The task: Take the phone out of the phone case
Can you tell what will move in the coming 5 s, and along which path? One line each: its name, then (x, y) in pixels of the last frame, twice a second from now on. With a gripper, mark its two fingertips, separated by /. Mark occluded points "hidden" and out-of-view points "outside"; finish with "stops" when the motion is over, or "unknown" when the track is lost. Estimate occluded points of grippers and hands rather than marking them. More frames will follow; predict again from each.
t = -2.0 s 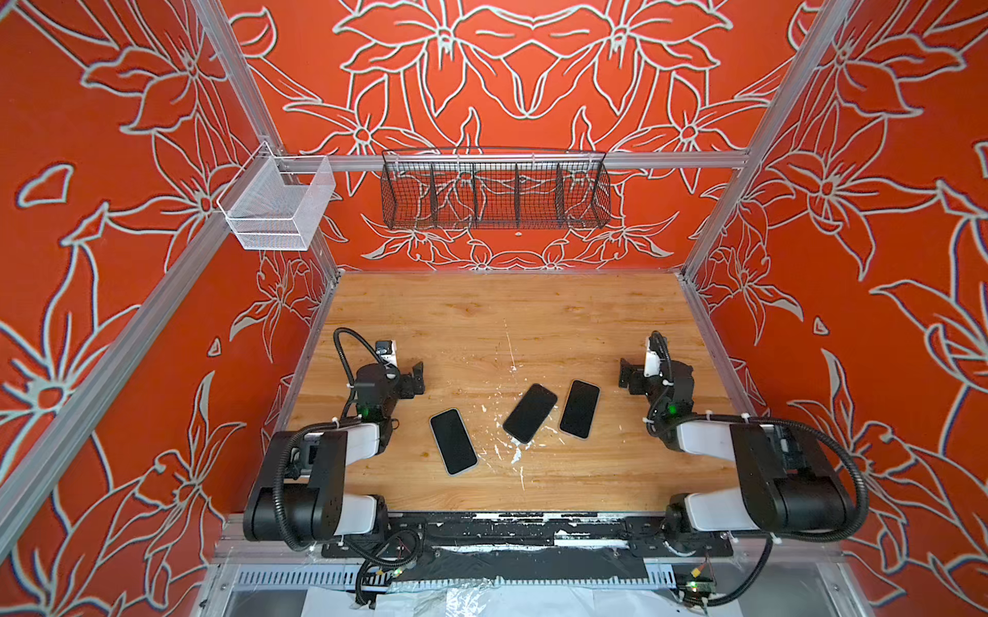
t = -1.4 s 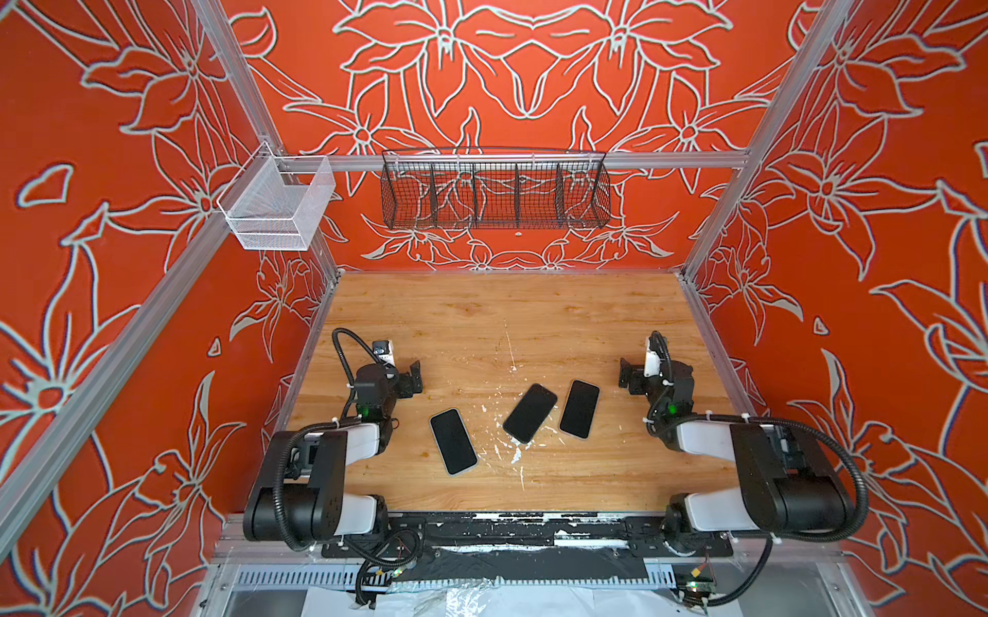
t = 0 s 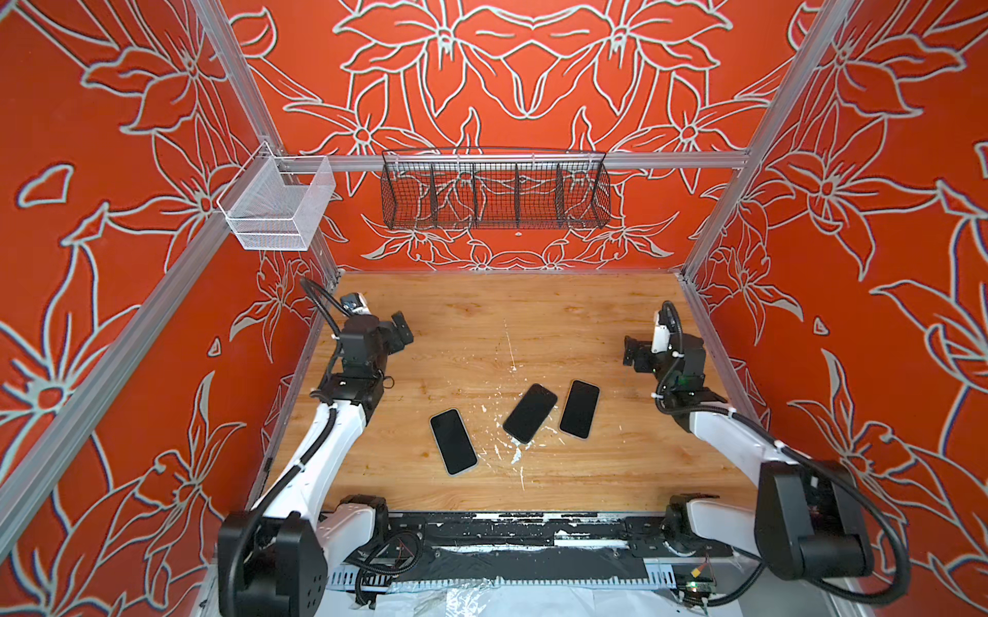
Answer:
left gripper: (400, 313)/(412, 338) (412, 298)/(423, 322) (412, 303)/(423, 324) (421, 310)/(432, 329) (451, 327)/(459, 349) stops
right gripper: (627, 338)/(624, 362) (616, 329)/(621, 350) (592, 355)/(588, 381) (573, 368)/(568, 395) (562, 364)/(559, 390) (567, 378)/(563, 405) (571, 388)/(564, 410) (572, 391)/(563, 411) stops

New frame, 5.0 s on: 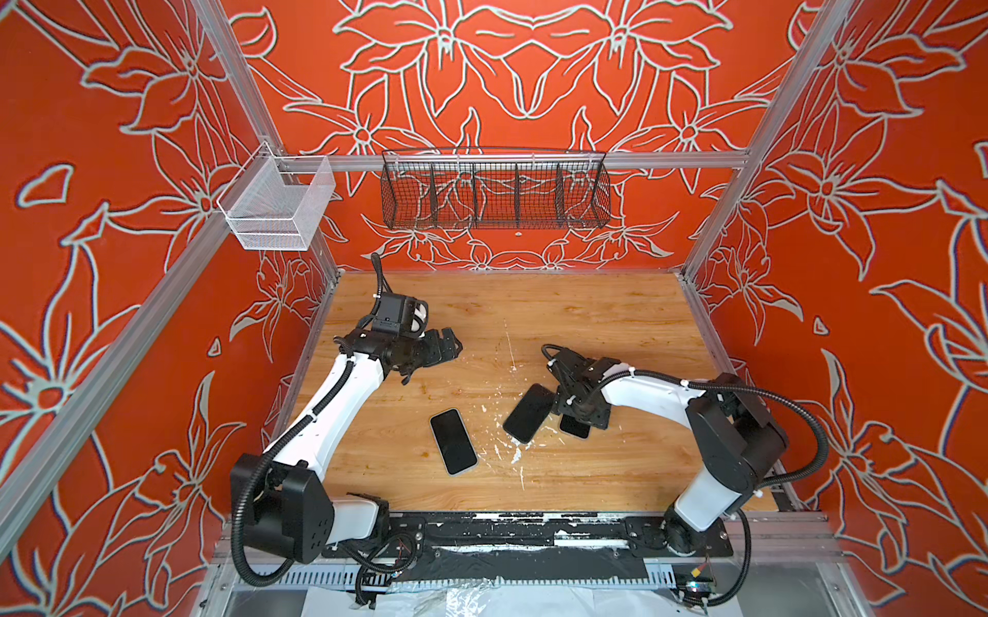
black phone in pale pink case: (579, 409) (579, 408) (578, 407) (577, 407) (564, 396) (548, 387) (541, 385) (537, 386) (537, 387) (535, 385) (527, 366)
left gripper: (452, 330)/(460, 353) (453, 330)/(461, 353) (462, 341)/(471, 363) (476, 359)/(486, 379) (499, 366)/(507, 383) (516, 368)/(520, 383) (524, 367)/(526, 381) (525, 367)/(527, 380) (526, 369)/(528, 381) (525, 369)/(526, 379) (515, 357)/(515, 364)
right gripper: (574, 396)/(563, 412) (572, 398)/(562, 412) (568, 399)/(561, 412) (563, 401)/(559, 413) (552, 392)/(550, 404) (539, 384)/(538, 395) (531, 382)/(531, 393) (526, 384)/(528, 395) (527, 385)/(528, 396) (528, 383)/(529, 395) (538, 375)/(540, 390)

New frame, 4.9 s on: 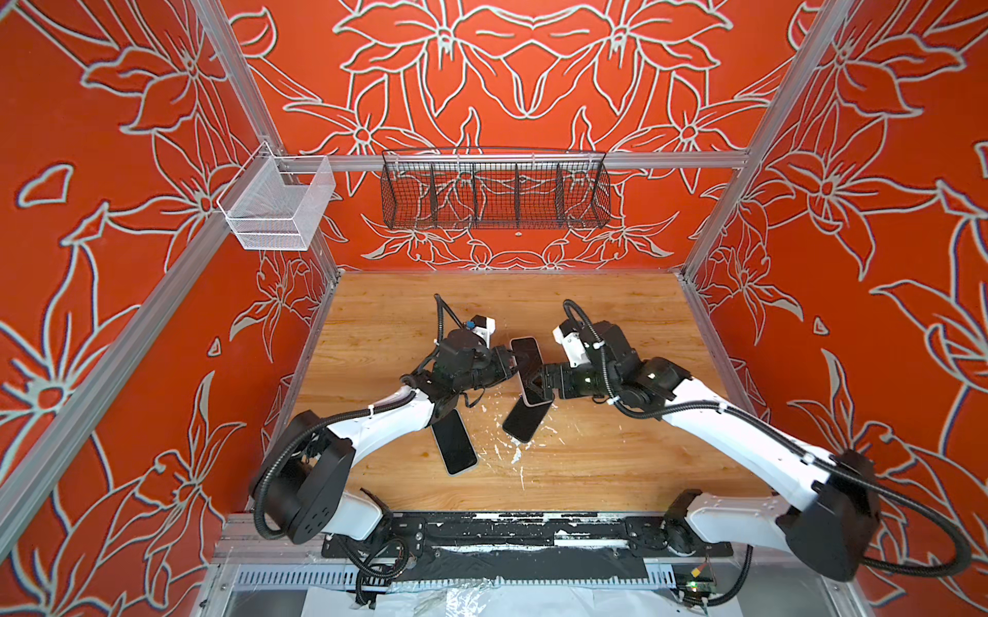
black phone in pale pink case: (531, 372) (509, 346) (508, 338) (507, 335) stops
left gripper: (519, 361)/(519, 369) (499, 339)/(500, 347) (495, 332)/(497, 341) stops
right gripper: (536, 373)/(537, 387) (546, 383)/(551, 401) (532, 372)/(540, 388) (523, 366)/(532, 382) (514, 363)/(524, 378) (509, 360)/(520, 374) (508, 359)/(518, 373) (506, 361)/(515, 375) (504, 359)/(514, 373) (505, 358)/(513, 371) (511, 353)/(516, 368)

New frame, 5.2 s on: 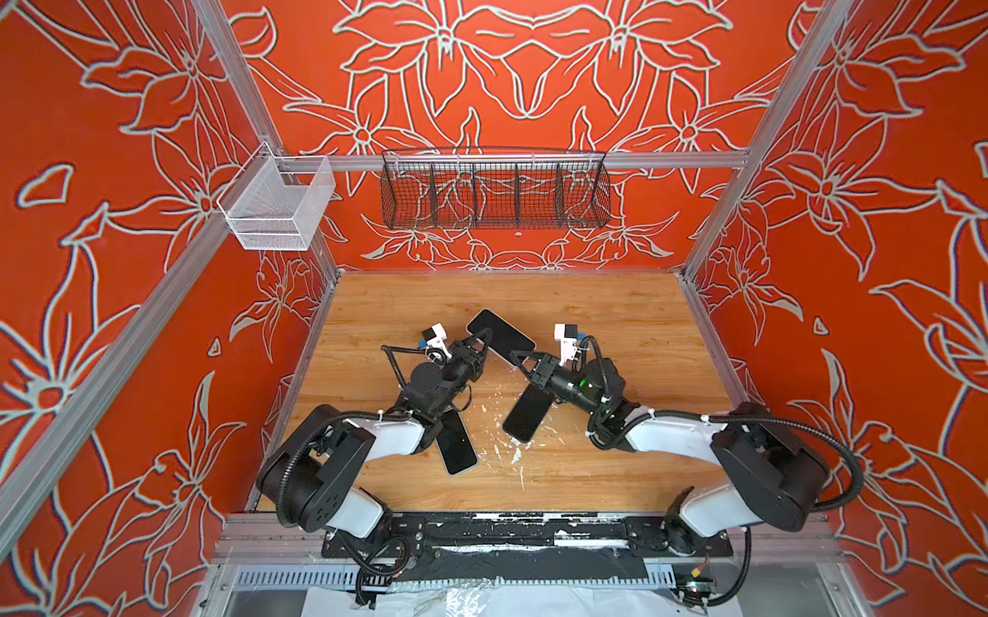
black phone in pale pink case: (500, 338) (502, 338) (502, 335) (502, 335) (502, 335) (502, 335) (502, 336) (500, 338) (500, 341) (495, 341) (481, 324)
left gripper: (488, 332)/(489, 341) (489, 332)/(491, 341) (489, 329)/(491, 338) (489, 329)/(491, 338) (489, 329)/(491, 338) (489, 329)/(491, 338) (489, 330)/(491, 340) (488, 333)/(489, 342) (487, 337)/(488, 346) (481, 335)/(482, 344) (469, 317)/(470, 325)
right gripper: (513, 352)/(517, 367) (509, 353)/(514, 367) (505, 356)/(512, 369) (503, 357)/(511, 369) (500, 359)/(509, 372) (500, 360)/(509, 372) (500, 361)/(508, 373) (500, 362)/(506, 375) (500, 370)/(506, 381) (501, 374)/(505, 385) (517, 366)/(509, 379)

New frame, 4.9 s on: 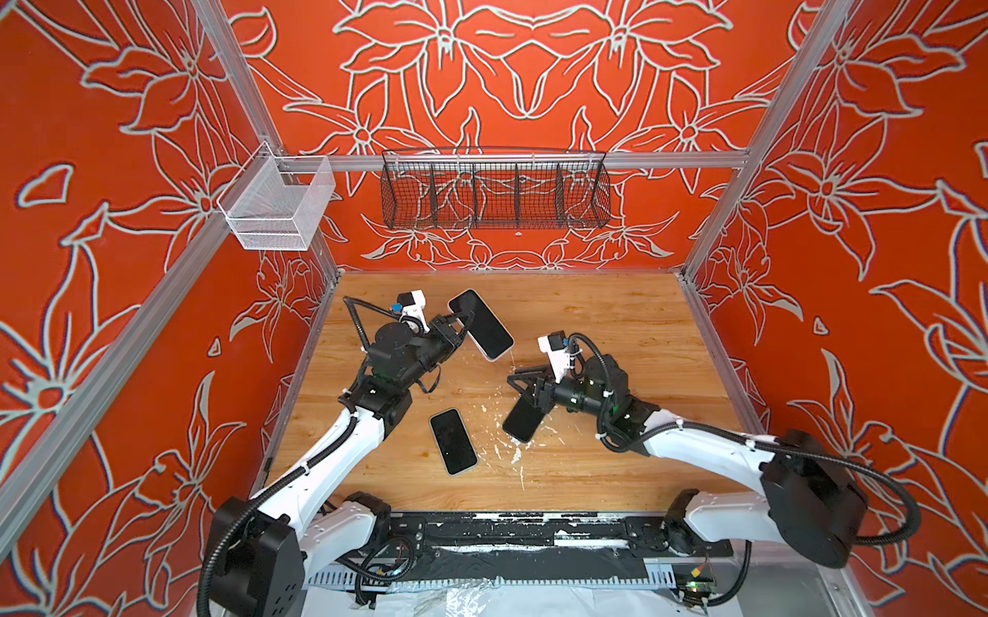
black phone in pale pink case: (480, 324) (486, 324) (489, 335) (492, 346) (496, 356) (497, 355) (499, 355) (499, 353) (501, 350) stops
left gripper: (466, 318)/(468, 325) (486, 312)/(485, 319) (490, 321)/(488, 328) (495, 330)/(492, 337) (499, 339)/(496, 346) (500, 338)/(497, 344) (502, 338)/(499, 344) (502, 336)/(499, 342) (504, 332)/(501, 338) stops
right gripper: (514, 370)/(508, 383) (533, 342)/(514, 359) (525, 357)/(510, 375) (518, 371)/(507, 390) (511, 386)/(503, 406) (510, 384)/(500, 401) (511, 383)/(502, 398) stops

